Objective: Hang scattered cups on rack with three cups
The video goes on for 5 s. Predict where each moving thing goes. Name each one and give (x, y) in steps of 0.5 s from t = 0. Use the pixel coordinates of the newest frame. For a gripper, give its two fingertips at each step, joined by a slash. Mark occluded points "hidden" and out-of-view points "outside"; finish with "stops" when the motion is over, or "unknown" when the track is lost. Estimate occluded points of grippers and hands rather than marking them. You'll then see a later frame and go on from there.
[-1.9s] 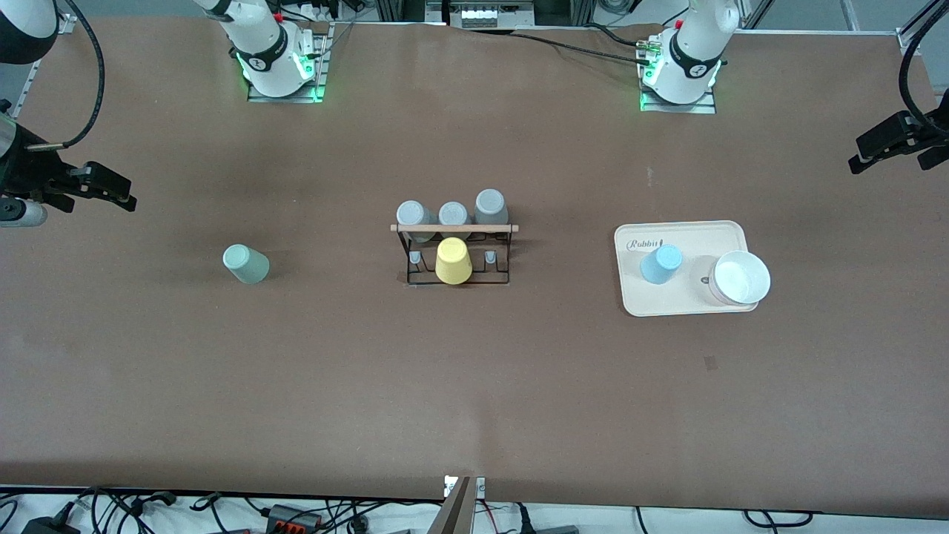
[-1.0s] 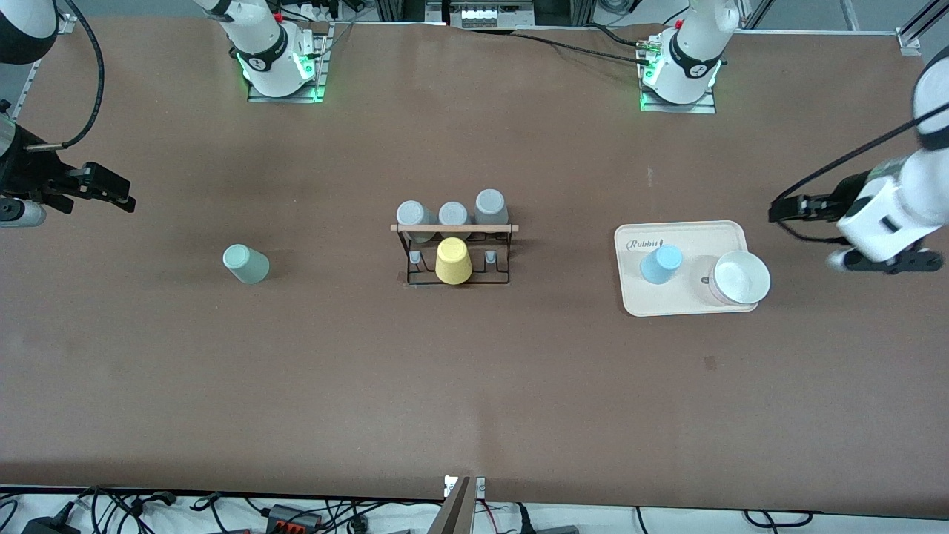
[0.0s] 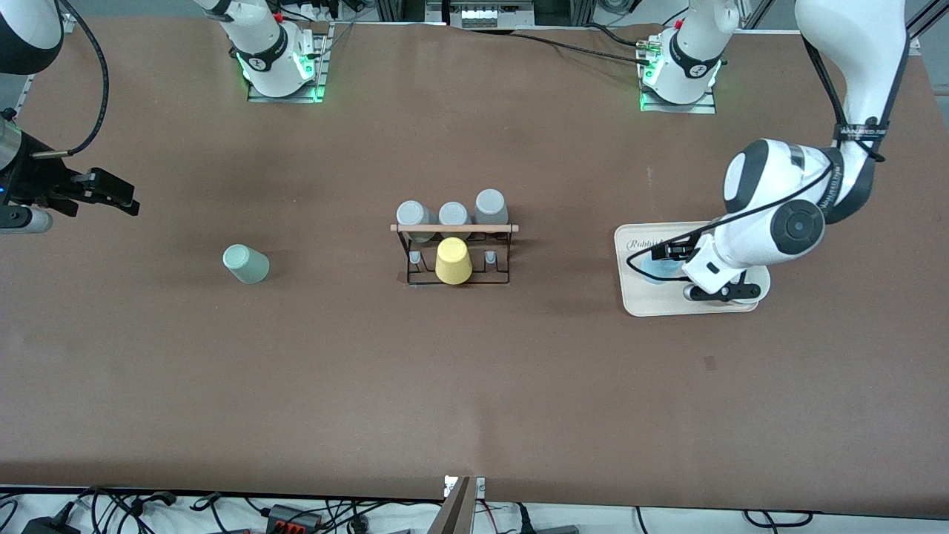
light blue cup: (661, 264) (660, 265) (659, 267) (663, 273) (656, 279) (621, 280) (558, 271) (498, 263) (494, 263) stops
robot's left gripper: (658, 256)/(700, 254) (648, 254)/(686, 252) (648, 254)/(684, 252) (653, 255)/(678, 253) (665, 268)/(692, 264) (606, 263)/(633, 254) (527, 242)/(554, 231) (485, 247)/(512, 234) (475, 248)/(501, 235) stops
robot's right gripper: (78, 211)/(134, 210) (77, 211)/(133, 210) (77, 211)/(133, 210) (76, 211)/(132, 210) (82, 214)/(137, 214) (109, 229)/(161, 229) (113, 231)/(164, 230) (118, 231)/(170, 230) (119, 231)/(171, 229) (122, 231)/(174, 229) (127, 231)/(178, 229)

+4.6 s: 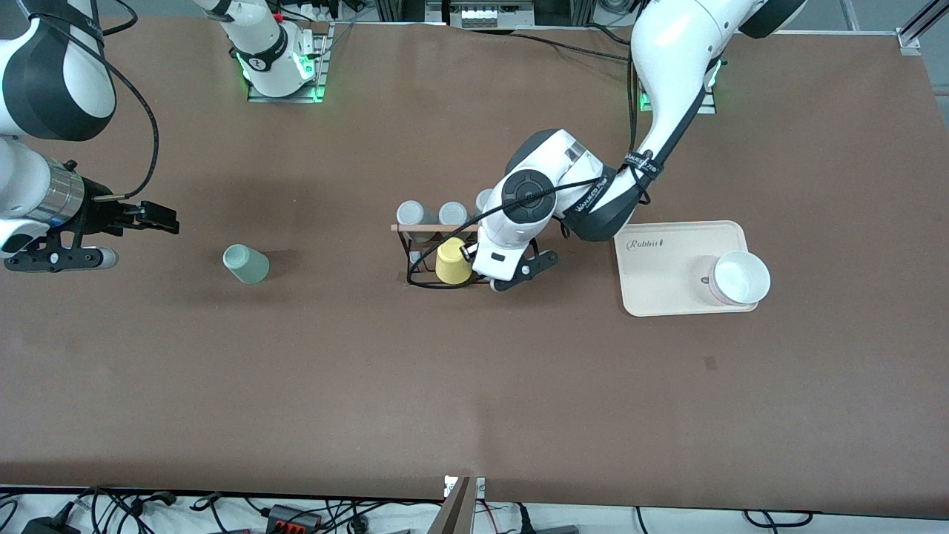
mint green cup: (246, 264) (246, 264) (246, 264) (246, 264) (246, 264) (246, 264) (246, 264) (246, 264) (246, 264) (242, 270) (260, 279)
robot's left gripper: (476, 253)/(500, 241) (473, 256)/(499, 243) (477, 253)/(508, 237) (489, 258)/(521, 241) (494, 258)/(525, 242) (540, 269)/(571, 250) (634, 272)/(678, 245) (719, 257)/(772, 239) (795, 228)/(853, 218) (833, 203)/(897, 197) (846, 197)/(913, 193)
robot's right gripper: (123, 230)/(174, 228) (130, 231)/(180, 229) (141, 236)/(191, 233) (153, 237)/(202, 234) (185, 255)/(231, 252) (199, 254)/(243, 252) (210, 261)/(250, 260) (213, 260)/(252, 260) (219, 258)/(257, 258) (224, 262)/(251, 262) (226, 273)/(257, 270)

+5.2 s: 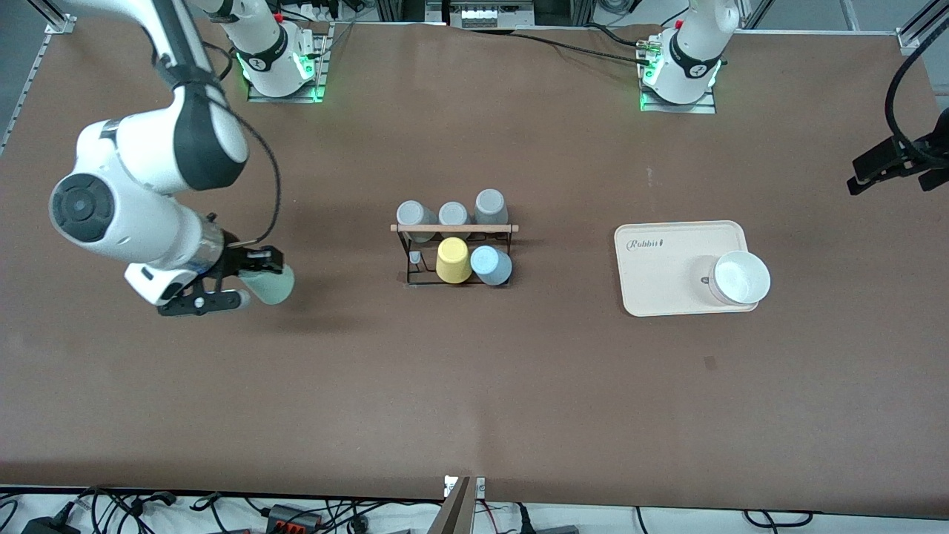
mint green cup: (268, 282) (335, 269) (400, 257) (416, 264) stops
robot's left gripper: (853, 188)/(921, 184) (856, 161)/(923, 157) (858, 155)/(926, 151) (853, 151)/(918, 148) (848, 161)/(911, 159) (845, 165)/(908, 162) stops
robot's right gripper: (247, 272)/(279, 269) (339, 244)/(371, 247) (382, 239)/(413, 246) (397, 246)/(427, 253) (402, 249)/(432, 256) stops

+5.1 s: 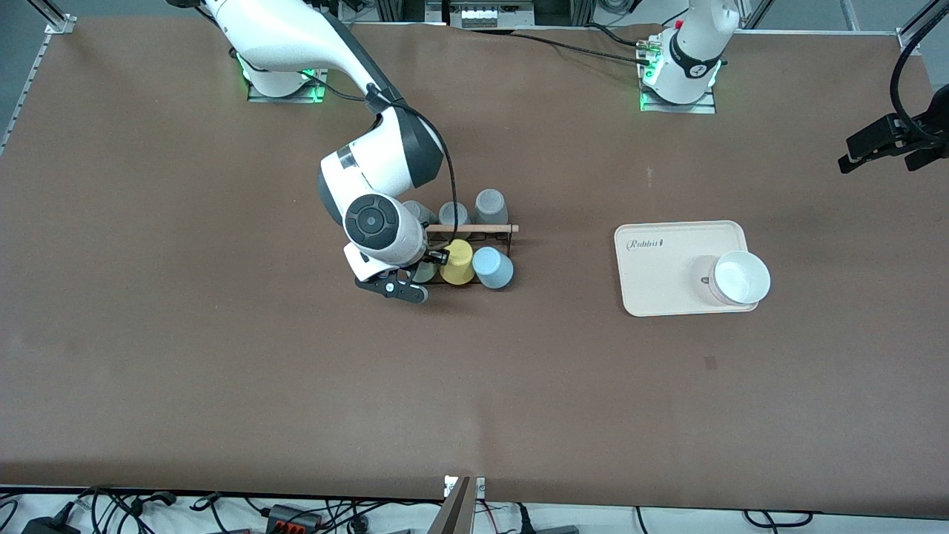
robot's left gripper: (843, 167)/(906, 165) (843, 167)/(906, 165) (843, 167)/(906, 165) (841, 168)/(904, 166) (841, 168)/(905, 166) (846, 164)/(915, 164) (876, 159)/(945, 156) (863, 160)/(931, 159) stops
robot's right gripper: (405, 250)/(433, 258) (398, 250)/(437, 262) (352, 273)/(396, 288) (227, 295)/(278, 305) (168, 291)/(223, 300) (67, 279)/(127, 283) (47, 267)/(109, 268) (68, 232)/(127, 233) (77, 212)/(133, 213) (75, 211)/(132, 213) (69, 208)/(126, 210)

